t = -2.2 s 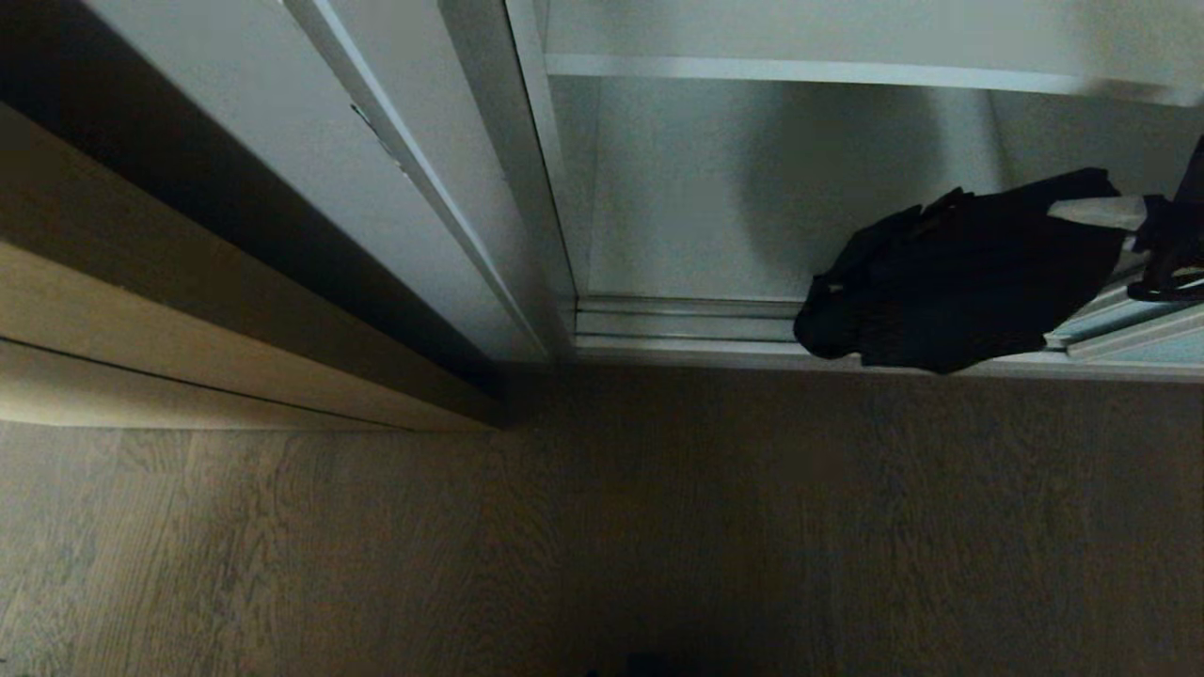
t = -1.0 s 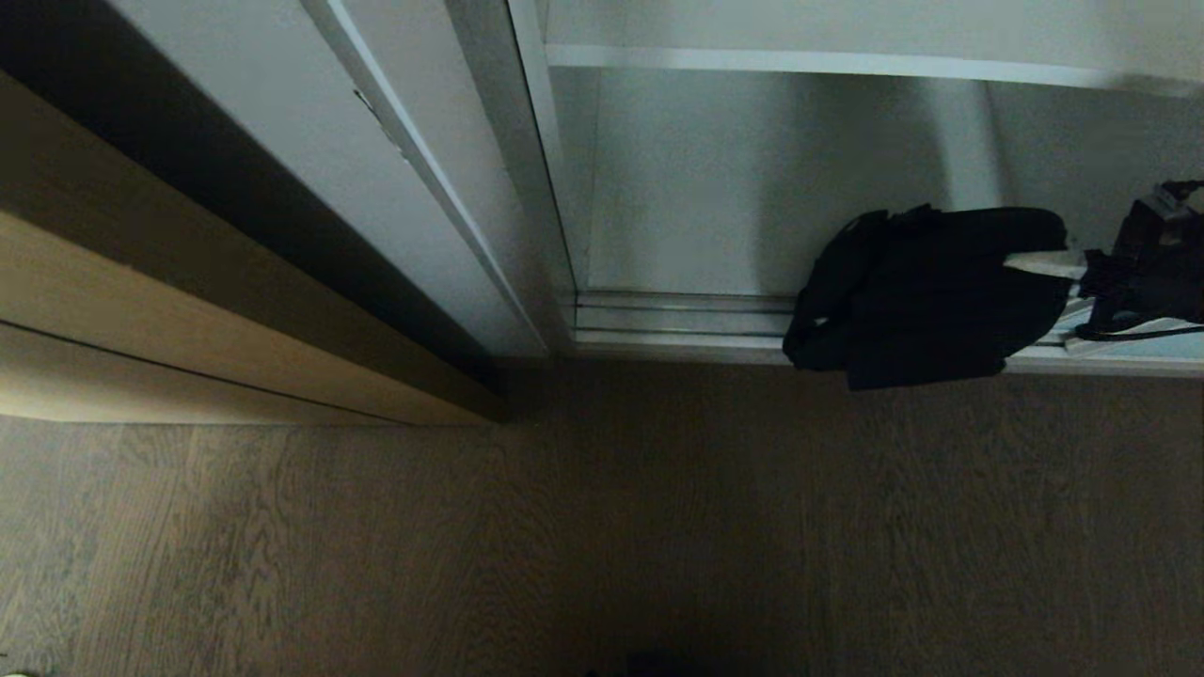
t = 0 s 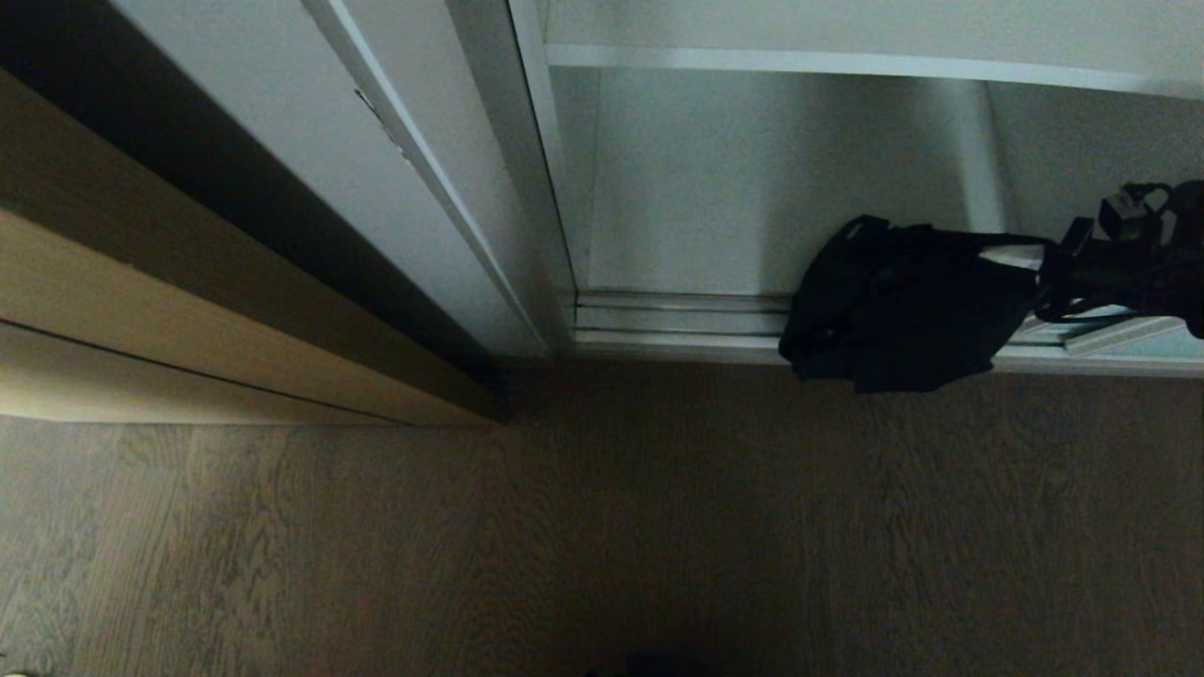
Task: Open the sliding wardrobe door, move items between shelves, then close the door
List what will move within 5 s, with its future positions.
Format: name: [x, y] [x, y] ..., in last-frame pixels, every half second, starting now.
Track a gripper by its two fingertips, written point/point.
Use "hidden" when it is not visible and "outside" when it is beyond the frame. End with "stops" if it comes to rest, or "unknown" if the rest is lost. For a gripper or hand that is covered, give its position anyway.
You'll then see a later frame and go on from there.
black fabric bag: [909, 307] [925, 274] [936, 250] [918, 275] [914, 282] [914, 282] [914, 282] [918, 304] [921, 313] stops
robot's right gripper: [986, 245]/[986, 249] [1013, 180]/[1012, 185] [1024, 188]/[1022, 193] [981, 257]/[980, 260] [980, 269]/[978, 273] [976, 267]/[974, 271] [977, 260]/[975, 264] [970, 261]/[969, 264] [970, 259]/[969, 262] [978, 251]/[967, 278] [1013, 257]/[997, 298]

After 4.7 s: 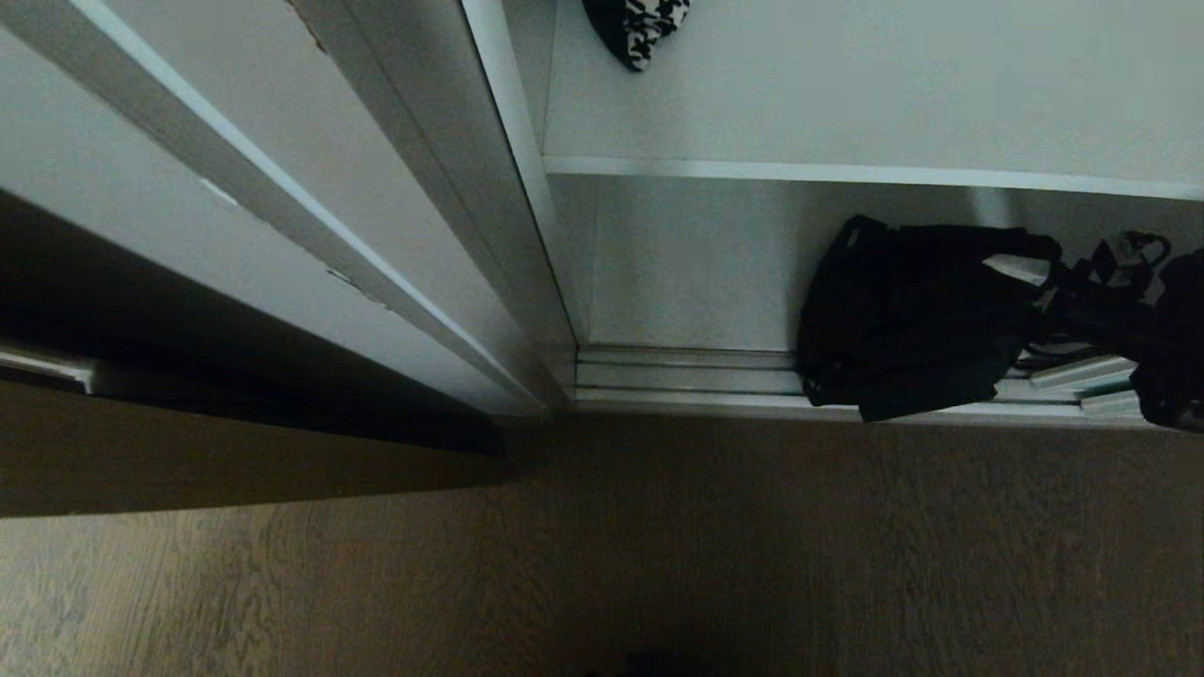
robot's right gripper: [989, 253]/[976, 287] [1020, 268]/[1005, 312] [1047, 288]/[1032, 337] [1066, 312]/[1052, 364] [1083, 363]/[1080, 374] [1061, 413]/[1061, 414] [1046, 442]/[1047, 443] [1062, 496]/[1062, 497] [1027, 556]/[1028, 556] [972, 564]/[973, 564] [953, 523]/[954, 523]

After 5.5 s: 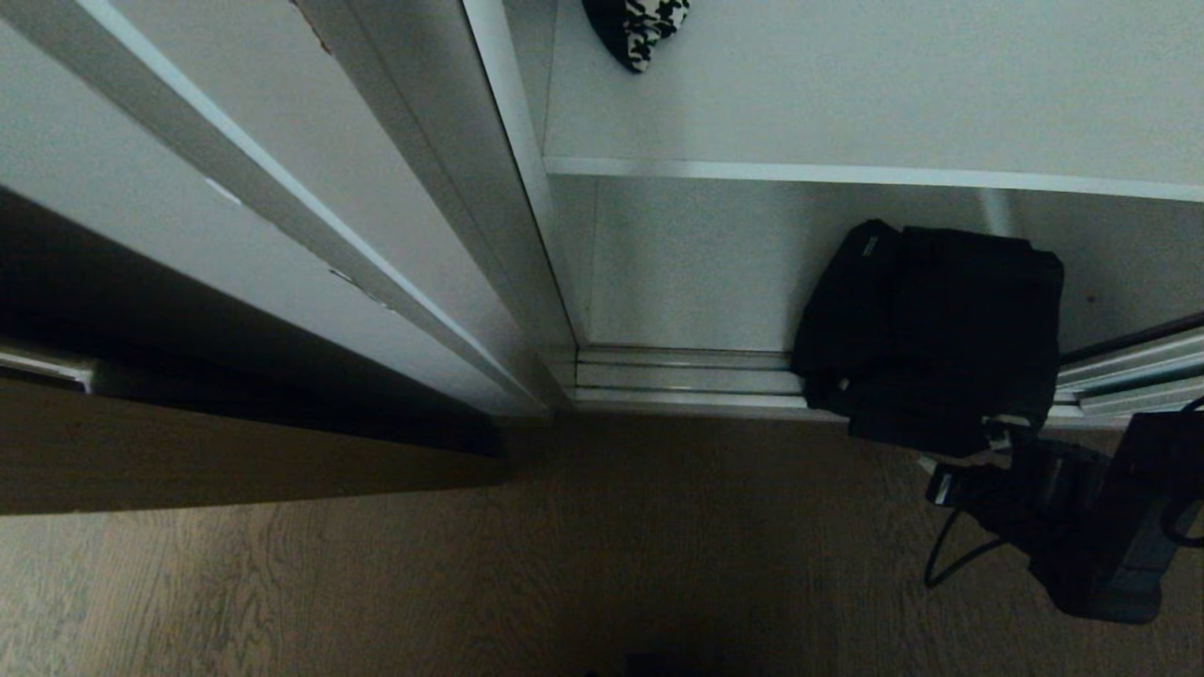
black fabric bag: [931, 335] [928, 327] [931, 301] [930, 274] [929, 250] stops
robot's right gripper: [919, 462]/[920, 462] [911, 404]/[912, 405] [924, 342]/[925, 342] [938, 289]/[939, 290] [929, 288]/[930, 289] [935, 337]/[936, 338] [986, 392]/[987, 392] [1158, 510]/[1160, 510] outside outside outside

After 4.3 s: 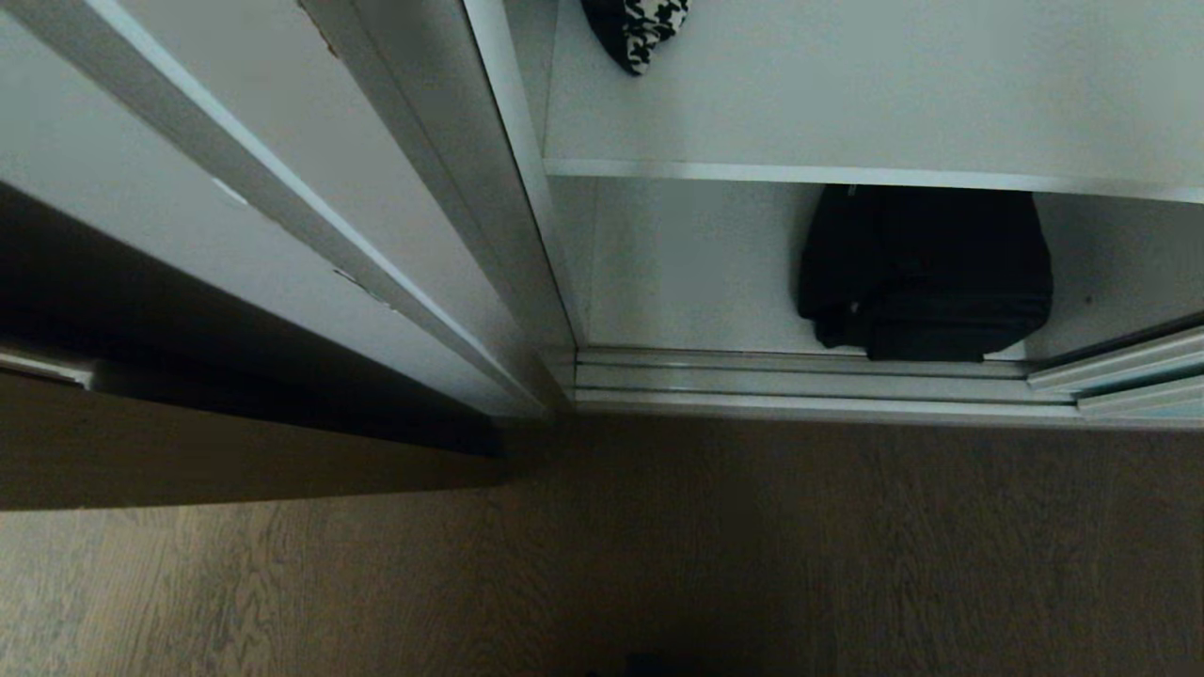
black fabric bag: [926, 258] [926, 258] [926, 258] [904, 264] [878, 269] [821, 273] [788, 273] [786, 251] [780, 210] [779, 203] [778, 195]

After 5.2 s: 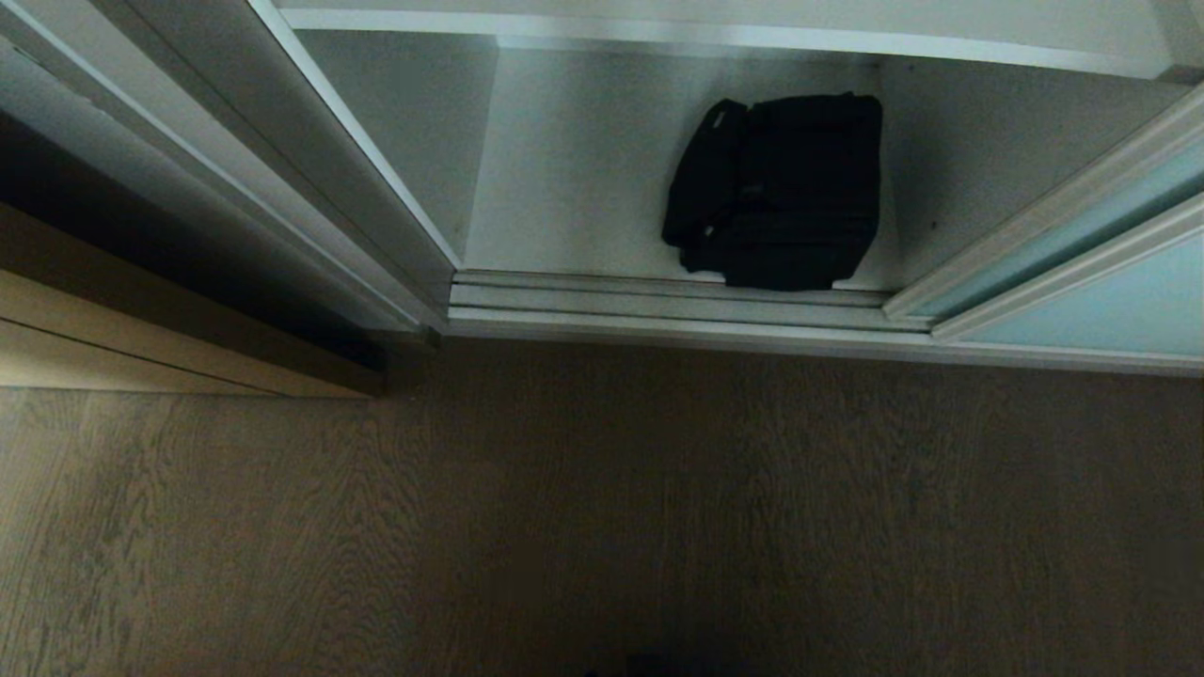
robot's right gripper: outside [1009, 444]/[1011, 443] outside stops

